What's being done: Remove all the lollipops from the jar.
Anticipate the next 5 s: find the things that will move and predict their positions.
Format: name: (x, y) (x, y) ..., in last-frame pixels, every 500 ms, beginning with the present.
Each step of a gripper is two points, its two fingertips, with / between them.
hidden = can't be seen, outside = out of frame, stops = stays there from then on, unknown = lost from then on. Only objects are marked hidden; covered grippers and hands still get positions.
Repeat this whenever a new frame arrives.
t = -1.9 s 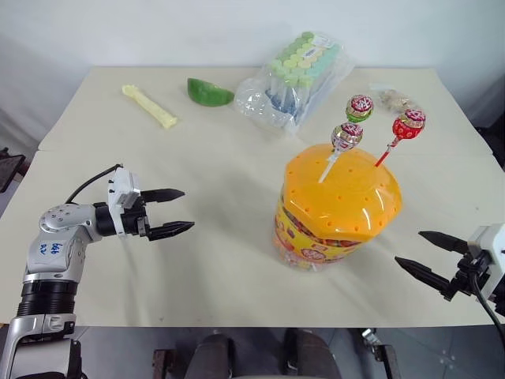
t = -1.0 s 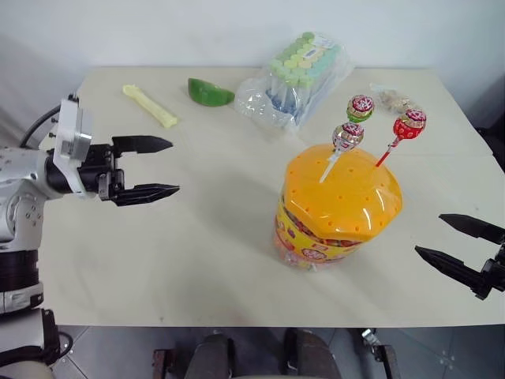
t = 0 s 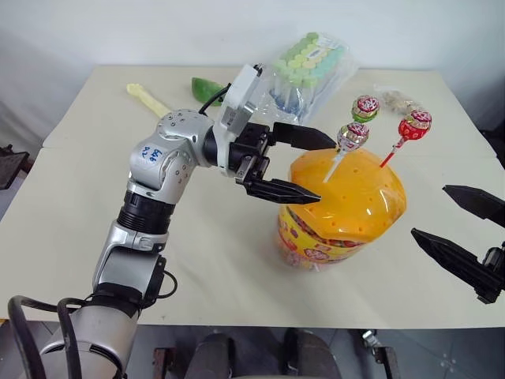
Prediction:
purple and white lollipop: (349, 145) (349, 151) (336, 145) (264, 148) (196, 174) (183, 198) (178, 201) (180, 201) hidden hidden hidden
green lollipop: (361, 117) (362, 118) (359, 116) (359, 117) (361, 118) (360, 118) (359, 116) (361, 116) (359, 115) (368, 113) (387, 42)
left gripper: (337, 145)/(321, 198) (339, 160)/(333, 186) (331, 164)/(330, 171) (259, 164)/(259, 169) (193, 186)/(193, 189) (177, 196)/(178, 201) (230, 124)/(241, 149) (301, 99)/(296, 143) (345, 102)/(338, 141) (358, 120)/(356, 134) (374, 65)/(374, 73)
right gripper: (442, 188)/(411, 230) (452, 185)/(421, 230) (461, 188)/(430, 232) (463, 193)/(434, 237) (460, 196)/(433, 238) (454, 194)/(429, 235) (467, 181)/(438, 223) (489, 185)/(452, 227) (500, 191)/(458, 232) (503, 191)/(460, 230) (502, 190)/(457, 227)

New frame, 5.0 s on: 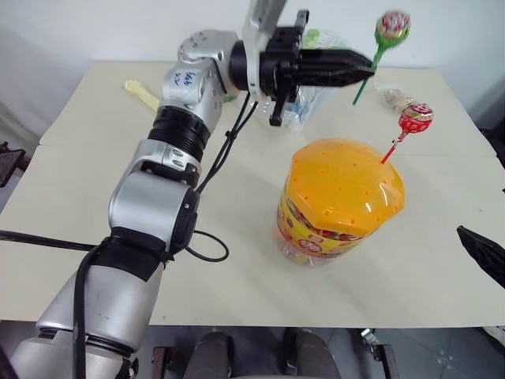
green lollipop: (387, 42) (264, 49) (133, 173) (116, 206) stops
red lollipop: (412, 126) (410, 128) (410, 128) (406, 127) (400, 125) (400, 124) (404, 121) (440, 95) (486, 150) (452, 180) (418, 209)
left gripper: (374, 65)/(374, 73) (256, 68)/(257, 73) (131, 176)/(132, 181) (110, 207)/(110, 215) (163, 131)/(171, 155) (207, 121)/(206, 159) (232, 142)/(217, 189) (235, 138)/(221, 183) (235, 142)/(223, 184) (229, 147)/(220, 186) (223, 151)/(217, 188)
right gripper: (502, 190)/(457, 227) (485, 188)/(446, 235) (474, 182)/(442, 226) (465, 179)/(437, 224) (462, 157)/(433, 196) (424, 136)/(398, 173) (380, 128)/(368, 150) (410, 116)/(406, 121) (477, 165)/(471, 169) (465, 178)/(449, 191) (453, 192)/(428, 213)

